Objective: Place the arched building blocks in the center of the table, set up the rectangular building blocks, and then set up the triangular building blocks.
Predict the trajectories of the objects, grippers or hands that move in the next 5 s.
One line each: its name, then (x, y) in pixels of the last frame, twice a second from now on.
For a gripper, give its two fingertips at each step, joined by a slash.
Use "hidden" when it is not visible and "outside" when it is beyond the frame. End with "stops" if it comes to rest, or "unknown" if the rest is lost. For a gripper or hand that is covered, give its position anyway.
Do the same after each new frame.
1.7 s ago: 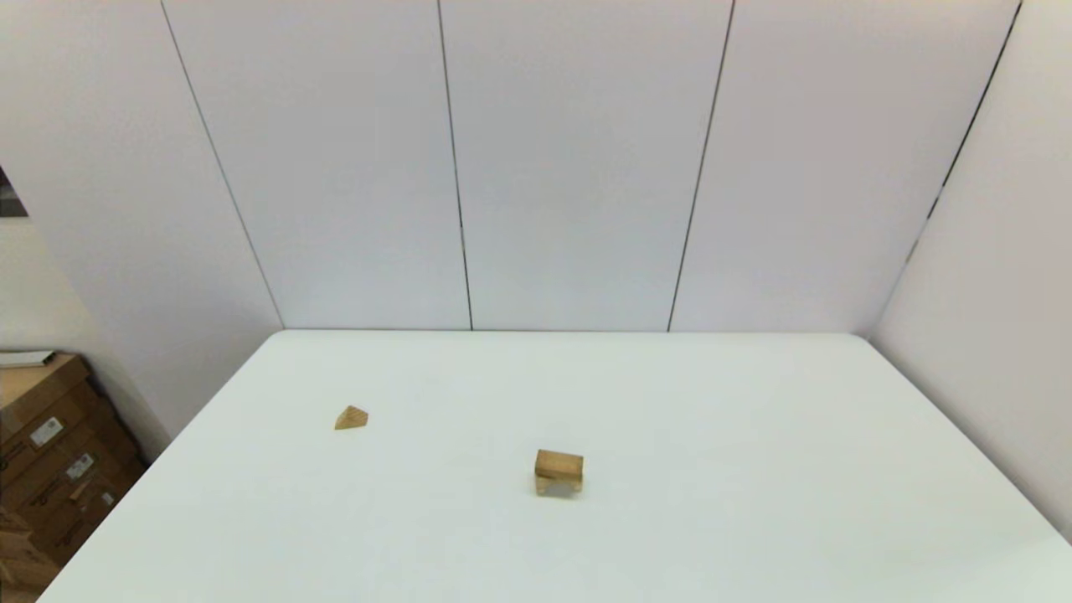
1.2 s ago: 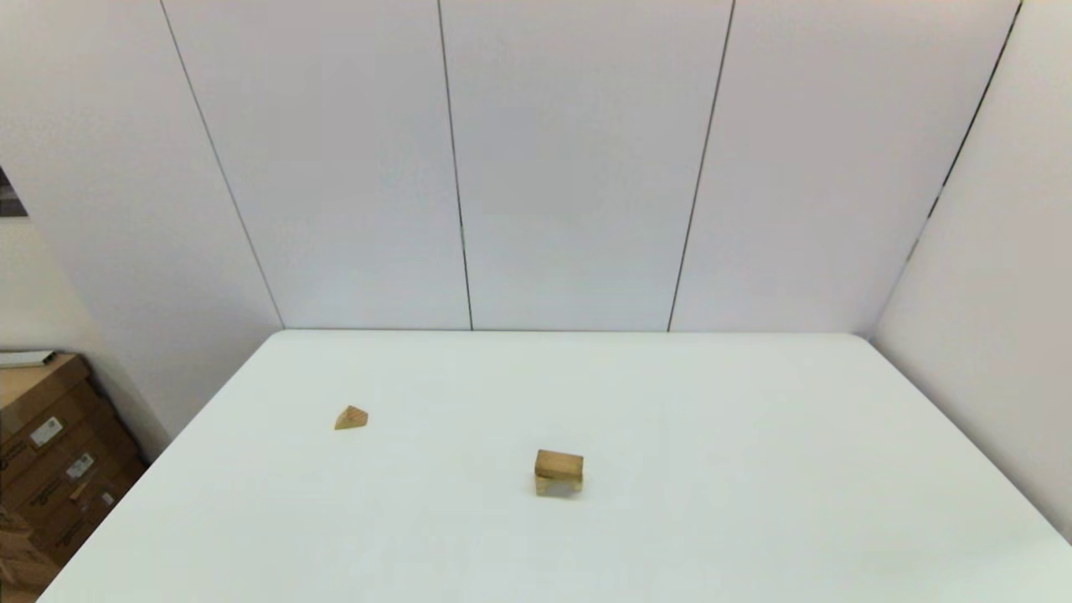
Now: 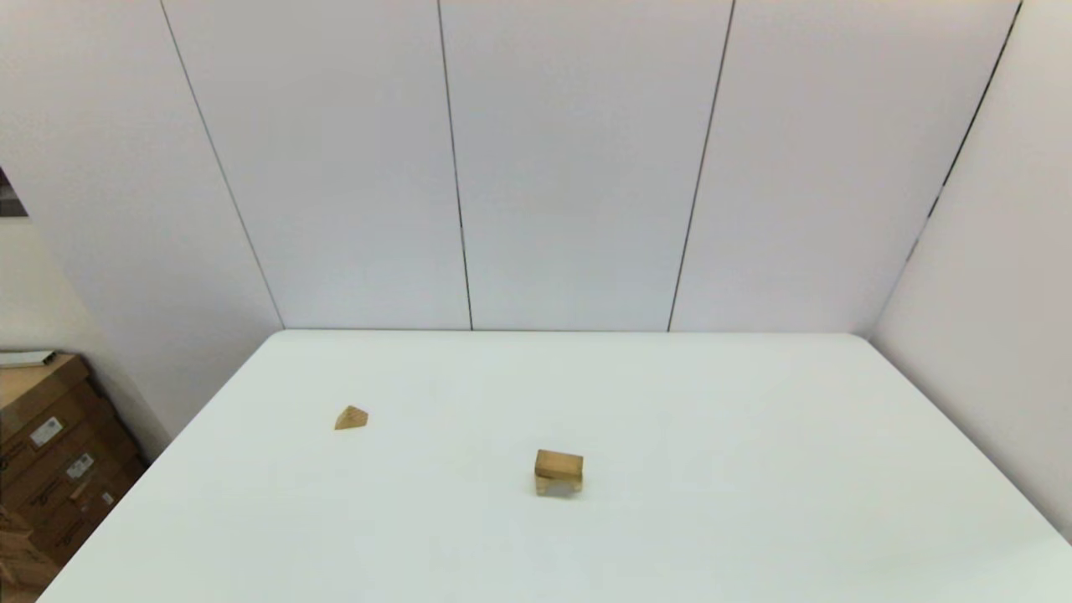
robot's left gripper: outside outside/(52, 581) (10, 423)/(132, 419) (198, 359)/(279, 375) (268, 355)/(319, 379) (293, 373)/(327, 407) (303, 379)/(324, 422) (310, 379)/(328, 421) (319, 385)/(336, 425) (334, 388)/(350, 426) (341, 393)/(352, 434)

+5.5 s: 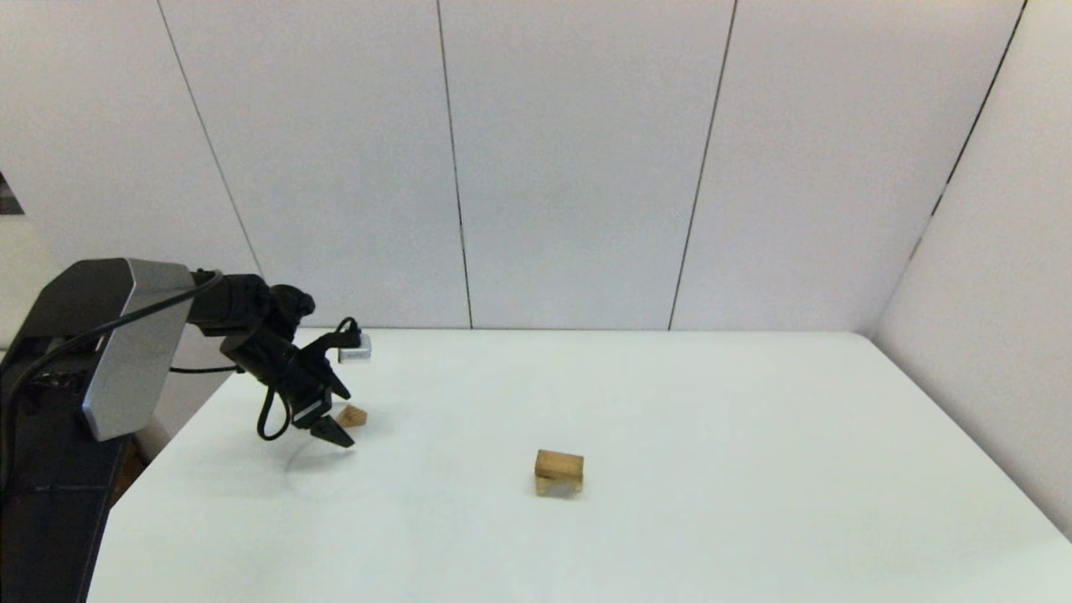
wooden triangular block: (352, 417) (352, 417) (352, 417) (356, 418) (422, 384) (541, 392) (576, 419) (555, 447) stops
robot's left gripper: (346, 399)/(351, 442) (346, 402)/(351, 445) (347, 412)/(350, 432) (349, 416)/(351, 425) (427, 373)/(428, 383) (554, 382)/(557, 395) (570, 417)/(574, 430) (551, 439)/(553, 452) stops

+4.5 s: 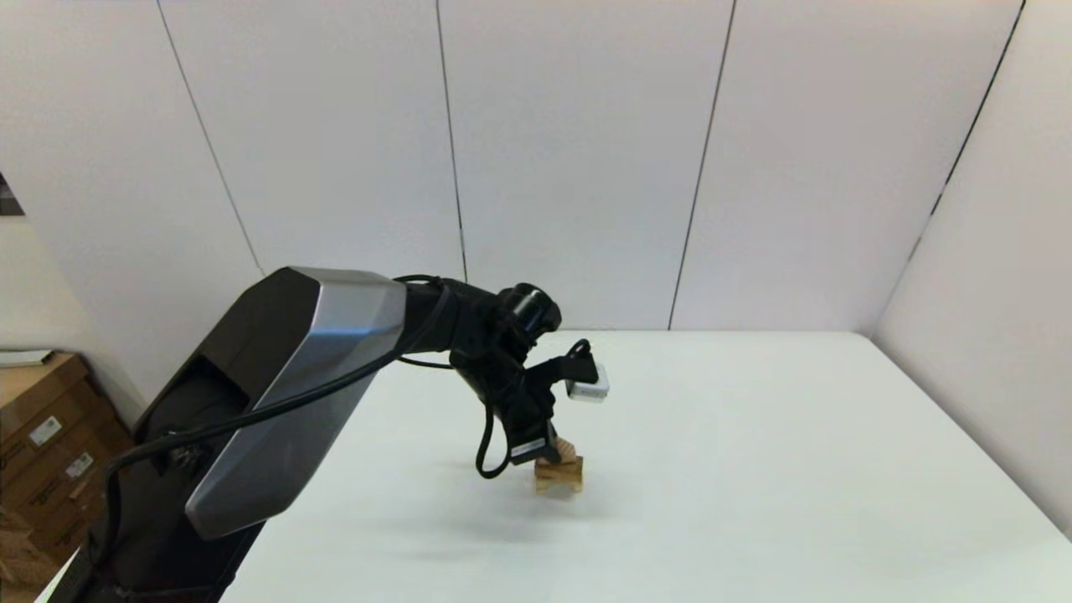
robot's left gripper: (553, 443)/(556, 455) (557, 440)/(559, 452) (561, 446)/(563, 459) (559, 447)/(561, 460) (559, 447)/(561, 460) (558, 449)/(560, 462) (557, 451)/(559, 464) (556, 435)/(562, 475) (538, 381)/(553, 436) (445, 251)/(486, 312) (5, 61)/(71, 114)

